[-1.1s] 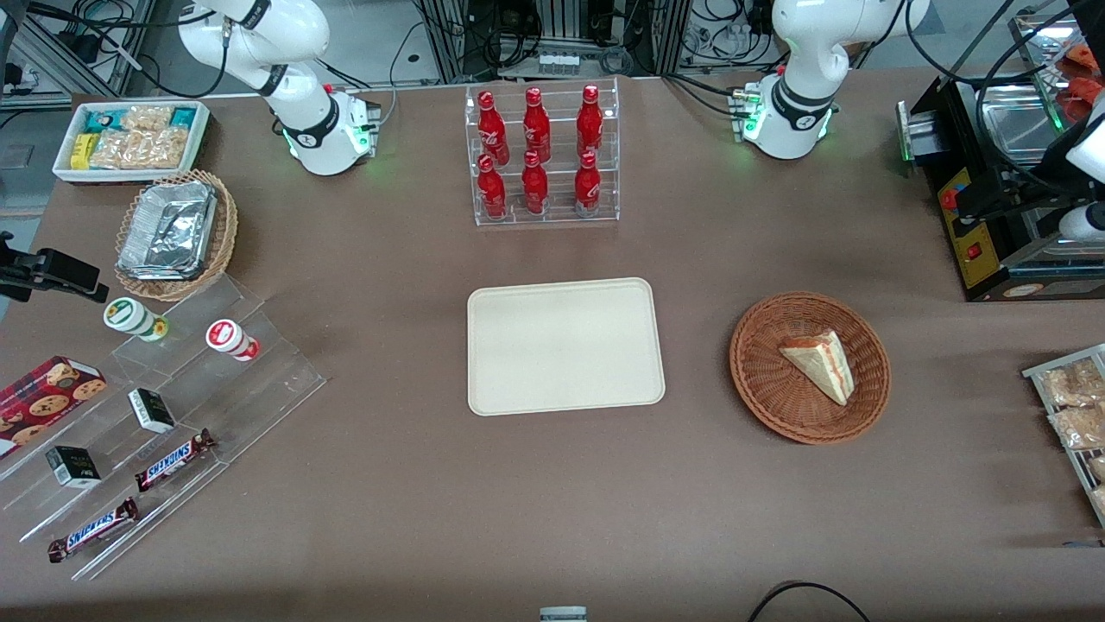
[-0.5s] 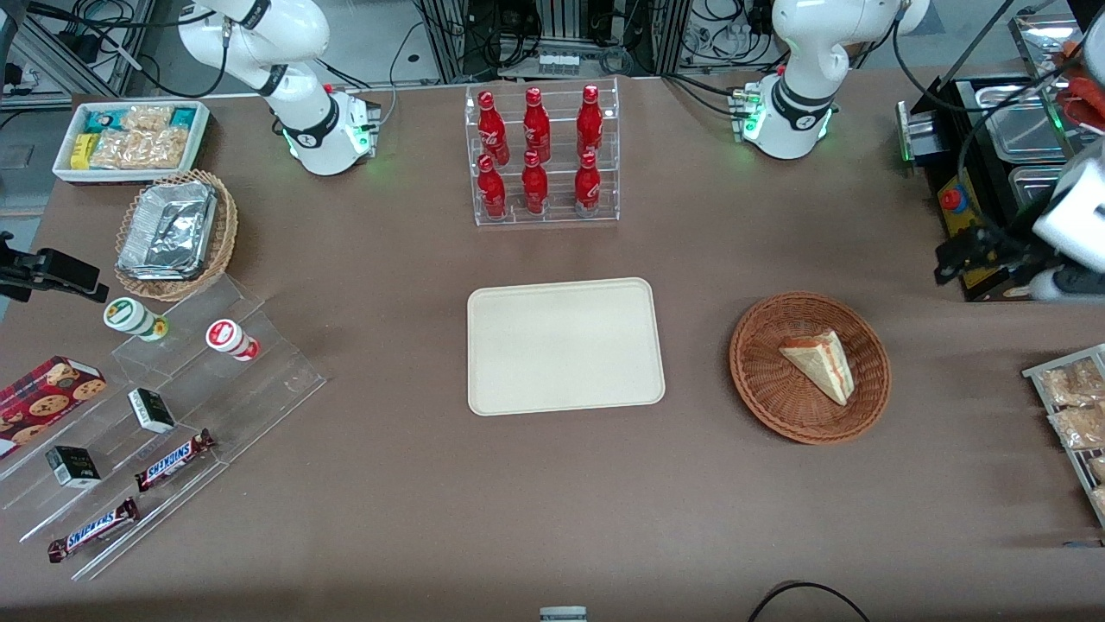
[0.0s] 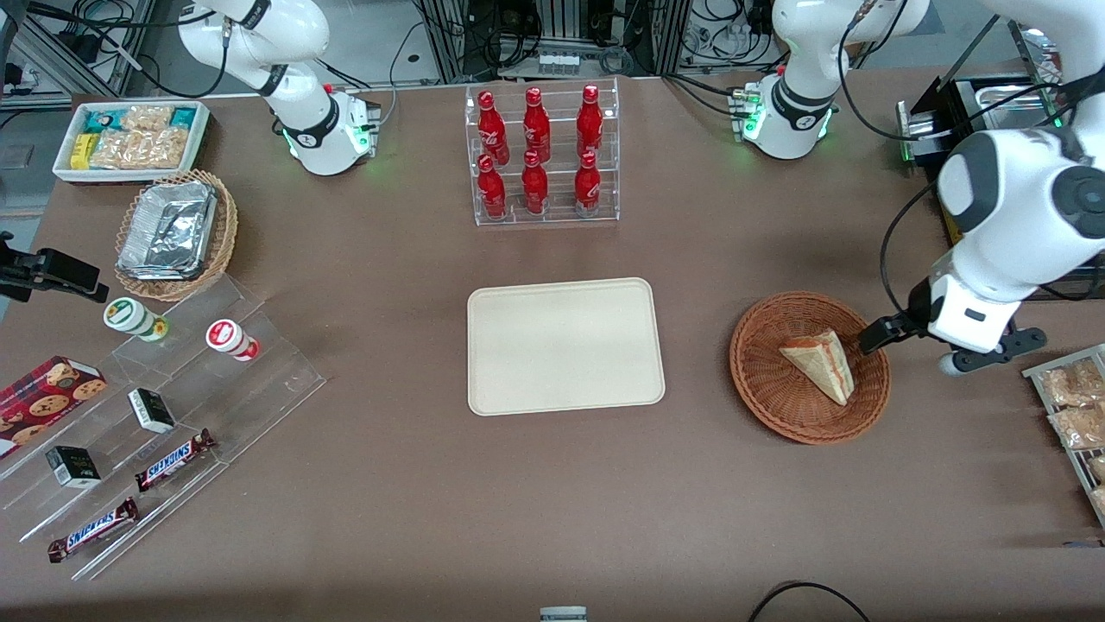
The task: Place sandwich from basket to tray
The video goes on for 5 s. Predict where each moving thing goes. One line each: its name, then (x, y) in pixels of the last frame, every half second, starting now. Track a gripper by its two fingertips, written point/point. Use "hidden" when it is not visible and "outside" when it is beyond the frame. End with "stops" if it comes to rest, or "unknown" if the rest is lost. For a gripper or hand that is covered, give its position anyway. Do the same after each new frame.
triangular sandwich: (822, 363) (822, 363) (822, 363) (809, 366) (793, 370) (737, 364) (663, 352) (588, 341) (561, 337) stops
gripper: (866, 349)/(916, 332) (829, 350)/(865, 325) (815, 358)/(845, 330) (812, 359)/(823, 348) (814, 348)/(821, 344) (678, 334)/(686, 332) (590, 321)/(599, 320) (559, 319)/(566, 318) (548, 321)/(572, 318) (557, 330)/(607, 319) (678, 304)/(740, 288)

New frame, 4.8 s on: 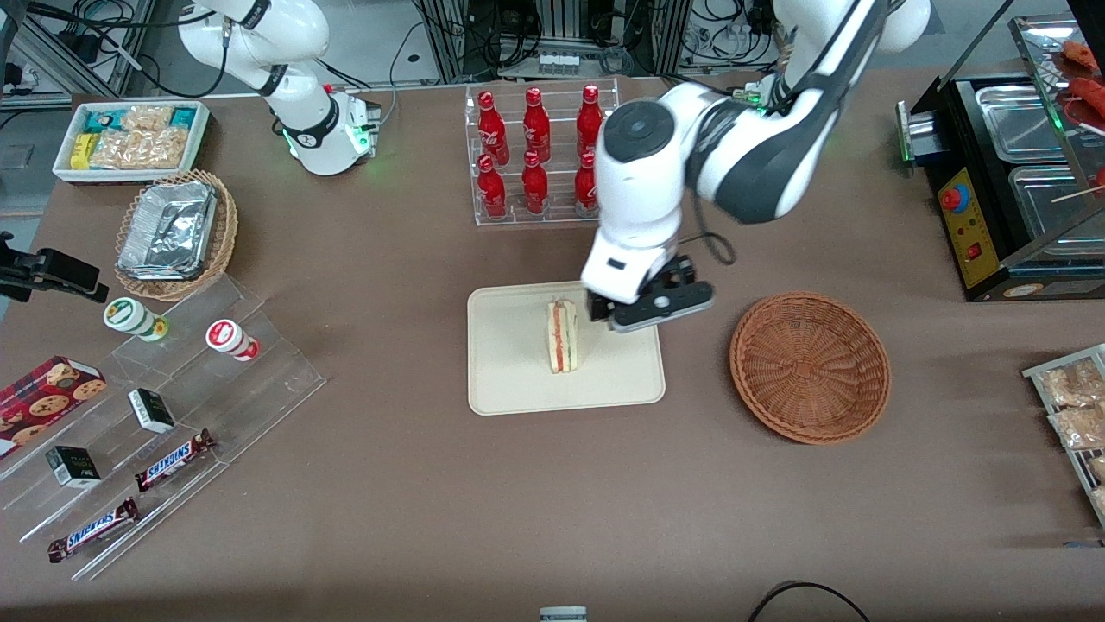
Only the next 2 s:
gripper: (616, 324)/(672, 308) (758, 282)/(827, 273) (886, 251)/(959, 254) (934, 258)/(1009, 264) (944, 250)/(1020, 256)

